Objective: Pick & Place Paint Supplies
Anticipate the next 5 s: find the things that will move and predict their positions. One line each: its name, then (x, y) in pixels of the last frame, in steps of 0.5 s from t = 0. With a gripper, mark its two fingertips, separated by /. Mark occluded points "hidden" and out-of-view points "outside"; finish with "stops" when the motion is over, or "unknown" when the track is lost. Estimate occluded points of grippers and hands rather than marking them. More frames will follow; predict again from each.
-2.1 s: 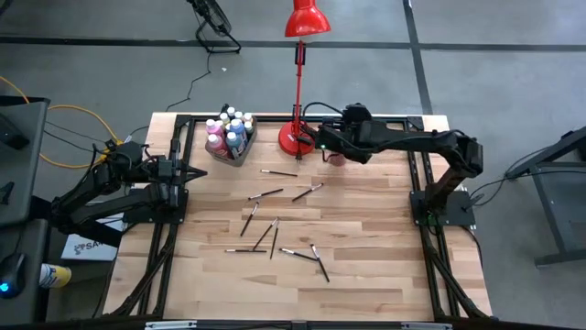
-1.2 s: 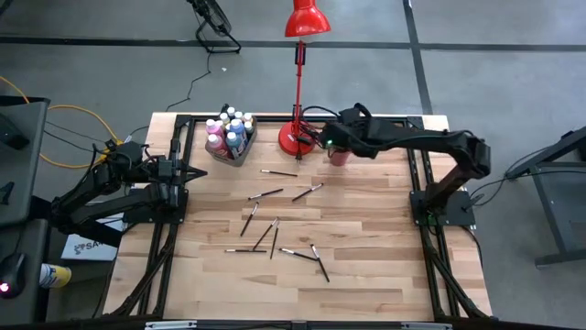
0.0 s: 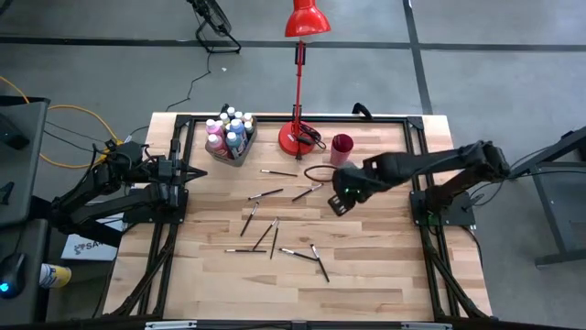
robot's right gripper: (341, 202)/(347, 198) (319, 226)/(325, 223) (310, 245)/(316, 242) (302, 247)/(311, 241) (306, 245)/(317, 239) (308, 251)/(317, 245) (314, 248)/(317, 247) (317, 246)/(317, 246) (320, 200)/(320, 200) (345, 142)/(345, 142) (366, 119)/(366, 119)

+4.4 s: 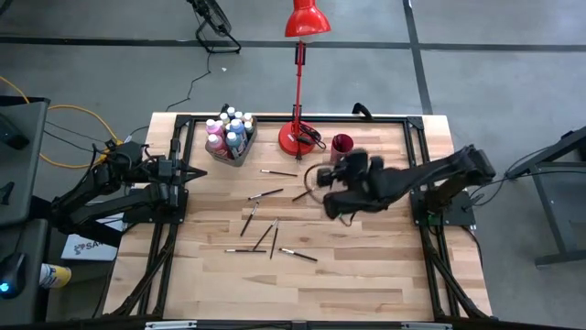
robot's right gripper: (338, 152)/(338, 152) (370, 117)/(370, 117) (354, 111)/(354, 111) (348, 114)/(348, 114) (341, 125)/(343, 125) (337, 139)/(346, 136) (322, 190)/(328, 186) (308, 192)/(313, 189) (322, 190)/(321, 183) stops

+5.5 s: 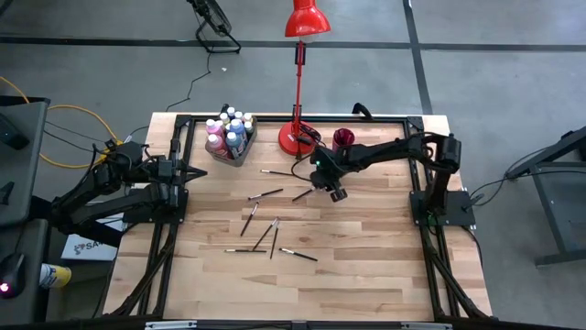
black paintbrush: (308, 192) (308, 188) (314, 182) (327, 160) (339, 149) hidden hidden hidden hidden (342, 139) (342, 139)
robot's right gripper: (321, 188)/(318, 182) (326, 191)/(326, 191) (332, 183)/(332, 183) (361, 123)/(361, 123) (377, 118)/(377, 118) (369, 123)/(369, 123) (367, 128)/(364, 123) (329, 167)/(332, 159) (322, 189)/(324, 181) (316, 223)/(318, 215) (282, 264)/(283, 255)

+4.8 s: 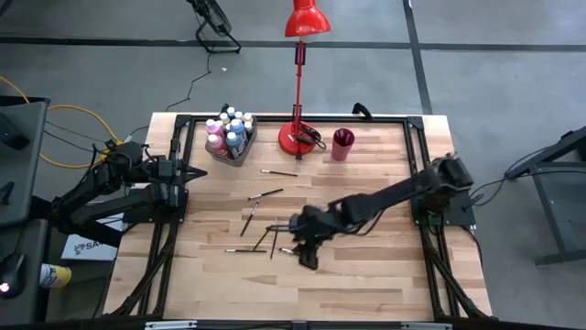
black paintbrush: (299, 255) (299, 255) (299, 255) (299, 255) hidden hidden hidden hidden hidden hidden (341, 142)
robot's right gripper: (293, 250)/(294, 241) (276, 262)/(276, 253) (282, 253)/(282, 244) (280, 255)/(281, 246) (281, 253)/(281, 247) (281, 250)/(281, 250) (279, 234)/(279, 234) (305, 173)/(305, 173) (328, 133)/(328, 133) (336, 108)/(336, 108) (342, 111)/(342, 111)

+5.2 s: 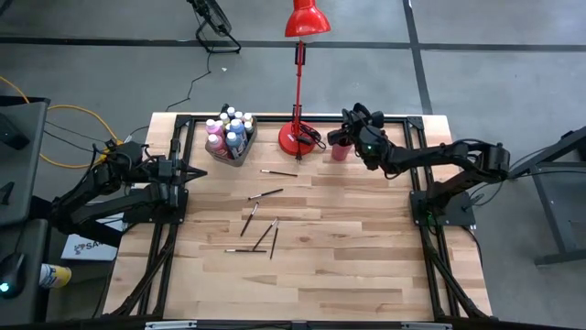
robot's left gripper: (208, 173)/(208, 173) (208, 173)/(208, 173) (208, 173)/(208, 173) (208, 173)/(208, 173) (208, 173)/(208, 173) (208, 173)/(208, 173) (208, 173)/(208, 173) (208, 173)/(208, 173) (218, 164)/(218, 164) (247, 166)/(247, 166) (240, 148)/(240, 151)
robot's right gripper: (342, 111)/(342, 111) (340, 116)/(340, 116) (333, 122)/(339, 119) (335, 152)/(338, 148) (350, 171)/(351, 166) (354, 183)/(353, 178) stops

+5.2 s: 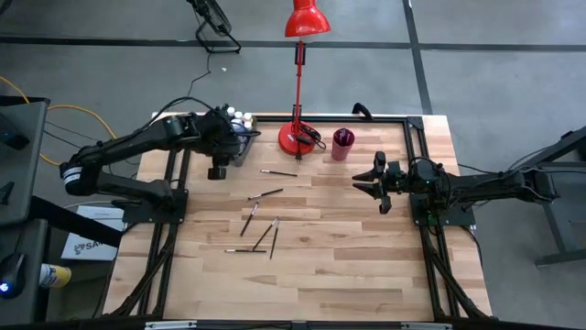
black paintbrush: (266, 194) (266, 194) (266, 194) (266, 194) (266, 194) (266, 194) (266, 195) (268, 197) (269, 199) (274, 194) (280, 187)
robot's left gripper: (236, 151)/(235, 159) (242, 162)/(240, 172) (245, 177)/(244, 186) (243, 190)/(242, 199) (242, 192)/(243, 200) (246, 196)/(247, 204) (246, 197)/(248, 205) (243, 205)/(244, 206) (245, 205)/(245, 205) (247, 197)/(247, 197) (251, 192)/(251, 192)

